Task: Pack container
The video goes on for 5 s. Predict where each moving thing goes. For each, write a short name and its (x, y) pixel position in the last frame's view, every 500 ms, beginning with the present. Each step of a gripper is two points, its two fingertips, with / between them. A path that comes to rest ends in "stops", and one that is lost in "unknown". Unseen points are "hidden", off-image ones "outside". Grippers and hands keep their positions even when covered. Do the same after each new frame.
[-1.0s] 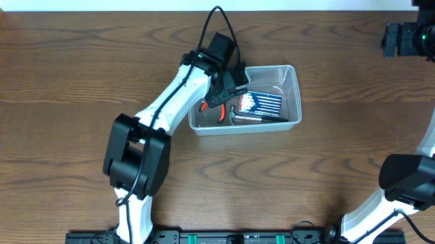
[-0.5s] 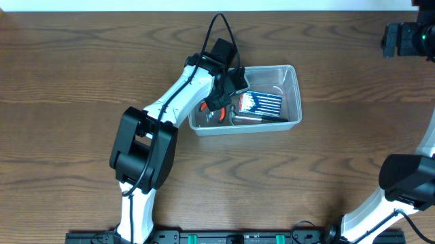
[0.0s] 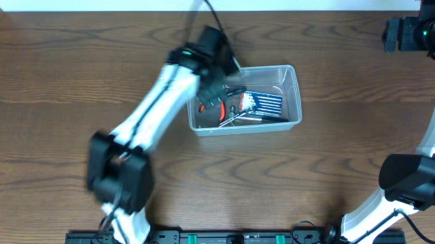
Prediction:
robot's left gripper: (205, 68)/(221, 96) (98, 59)/(138, 66) (105, 88)/(147, 96) (110, 126)/(149, 136) (109, 128)/(149, 138) (109, 128)/(149, 138) (110, 129)/(149, 139) (110, 129)/(149, 139) (110, 129)/(149, 139) (110, 129)/(149, 139) (114, 144)/(155, 153)
robot's right gripper: (383, 35)/(424, 34) (367, 22)/(408, 18) (384, 57)/(429, 59) (335, 122)/(374, 116) (327, 146)/(364, 140) (328, 147)/(366, 139) (309, 143)/(346, 130) (313, 141)/(350, 135) stops

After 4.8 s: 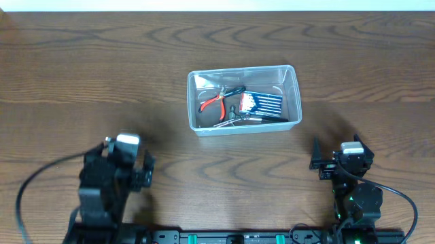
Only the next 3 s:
robot's left gripper: (110, 137)/(149, 146) (115, 131)/(157, 138) (126, 131)/(164, 136) (132, 132)/(169, 140) stops

